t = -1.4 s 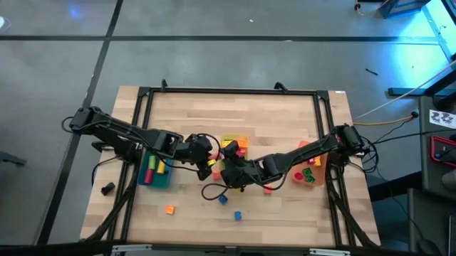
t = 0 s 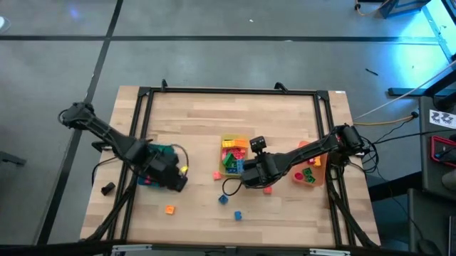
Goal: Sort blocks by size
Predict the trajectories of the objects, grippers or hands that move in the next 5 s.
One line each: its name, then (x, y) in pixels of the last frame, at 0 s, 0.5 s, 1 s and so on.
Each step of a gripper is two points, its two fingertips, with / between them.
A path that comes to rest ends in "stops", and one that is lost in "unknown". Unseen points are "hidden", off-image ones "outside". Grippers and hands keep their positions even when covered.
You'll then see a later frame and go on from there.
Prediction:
small orange block: (170, 210) hidden hidden hidden hidden hidden (248, 165) (251, 162) (254, 161) stops
robot's left gripper: (171, 184)/(178, 188) (158, 207)/(167, 209) (166, 209)/(174, 212) (168, 206)/(176, 209) (172, 208)/(175, 210) (205, 212)/(207, 213) (242, 180)/(244, 183) (255, 161)/(255, 165) (257, 160)/(258, 165) (257, 160)/(258, 165) (257, 163)/(258, 168)
robot's right gripper: (259, 156)/(256, 145) (265, 159)/(261, 147) (265, 159)/(261, 148) (266, 158)/(263, 147) (275, 154)/(271, 142) (284, 148)/(285, 134) (271, 163)/(272, 149) (255, 169)/(256, 156) (252, 170)/(252, 155) (253, 168)/(252, 160) (253, 169)/(253, 164)

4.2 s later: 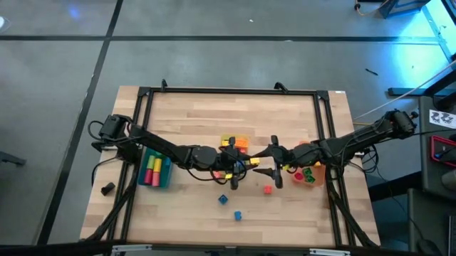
small orange block: (254, 161) (254, 162) (257, 164) (270, 164) hidden hidden hidden hidden hidden hidden hidden
robot's left gripper: (257, 160)/(258, 165) (257, 160)/(258, 165) (257, 163)/(257, 170) (254, 163)/(255, 171) (247, 168)/(248, 175) (232, 178)/(233, 186) (214, 179)/(215, 186) (215, 173)/(217, 180) (215, 171)/(217, 178) (219, 171)/(221, 178) (220, 176)/(221, 183)
robot's right gripper: (253, 170)/(252, 157) (253, 167)/(252, 161) (255, 170)/(254, 165) (270, 168)/(270, 163) (299, 162)/(301, 157) (305, 162)/(307, 157) (305, 158)/(308, 153) (305, 160)/(308, 153) (302, 162)/(306, 152) stops

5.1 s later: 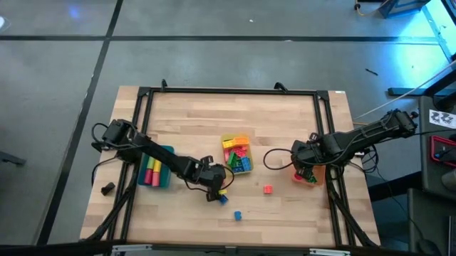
small red block: hidden hidden hidden hidden (233, 181) (251, 161) (253, 151) (254, 144) (256, 147) hidden hidden
robot's left gripper: (220, 176)/(221, 183) (220, 175)/(222, 184) (221, 174)/(222, 185) (223, 177)/(224, 184) (228, 180)/(229, 185) (253, 155)/(254, 161) (255, 143)/(257, 149) (255, 142)/(257, 148) (252, 145)/(255, 153) (241, 160)/(244, 170) (238, 182)/(237, 194)
robot's right gripper: (300, 163)/(304, 153) (300, 163)/(304, 153) (300, 163)/(304, 153) (300, 163)/(304, 153) (286, 158)/(287, 147) (264, 160)/(263, 147) (251, 151)/(252, 139) (250, 149)/(251, 139) (252, 150)/(252, 144) (280, 159)/(279, 154) (306, 163)/(307, 157)

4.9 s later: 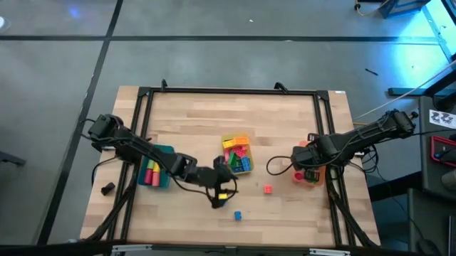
small dark blue block: (223, 199) hidden hidden hidden hidden hidden (250, 182) (254, 176) (255, 174) (256, 175) hidden
robot's left gripper: (238, 178)/(239, 189) (234, 196)/(232, 207) (225, 193)/(223, 204) (226, 193)/(223, 203) (227, 195)/(224, 204) (242, 191)/(243, 197) (255, 181)/(255, 186) (258, 174)/(258, 179) (259, 172)/(259, 178) (259, 172)/(258, 178) (243, 165)/(243, 173)
robot's right gripper: (307, 162)/(308, 157) (306, 165)/(307, 158) (305, 165)/(306, 158) (302, 166)/(303, 158) (298, 169)/(299, 161) (270, 179)/(267, 171) (260, 181)/(256, 172) (260, 183)/(255, 174) (258, 180)/(254, 172) (253, 181)/(250, 176) (256, 176)/(254, 171)

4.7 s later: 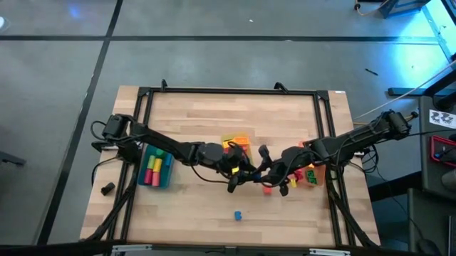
robot's left gripper: (258, 171)/(258, 178) (231, 157)/(232, 166) (184, 141)/(184, 150) (174, 142)/(174, 150) (173, 141)/(172, 149) (179, 143)/(178, 152) (180, 144)/(179, 154) (180, 132)/(181, 141) stops
robot's right gripper: (253, 181)/(250, 176) (261, 172)/(259, 167) (282, 168)/(281, 163) (307, 167)/(307, 162) (307, 168)/(308, 163) (309, 169)/(310, 158) (291, 173)/(292, 161) (258, 187)/(258, 174) (257, 204)/(248, 194) (252, 208)/(242, 205) (245, 211)/(235, 210)

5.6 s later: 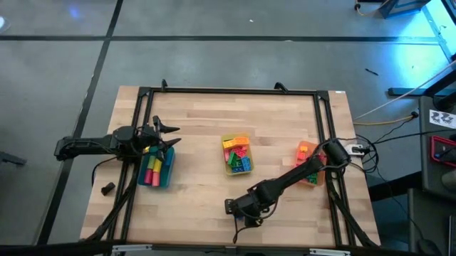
robot's right gripper: (245, 212)/(234, 213) (242, 211)/(236, 209) (243, 210)/(238, 207) (244, 211)/(240, 207) (242, 210)/(237, 206) (247, 212)/(239, 202) (244, 218)/(236, 208) (244, 221)/(236, 210) (242, 221)/(235, 212) (245, 209)/(242, 205) (264, 191)/(262, 186)

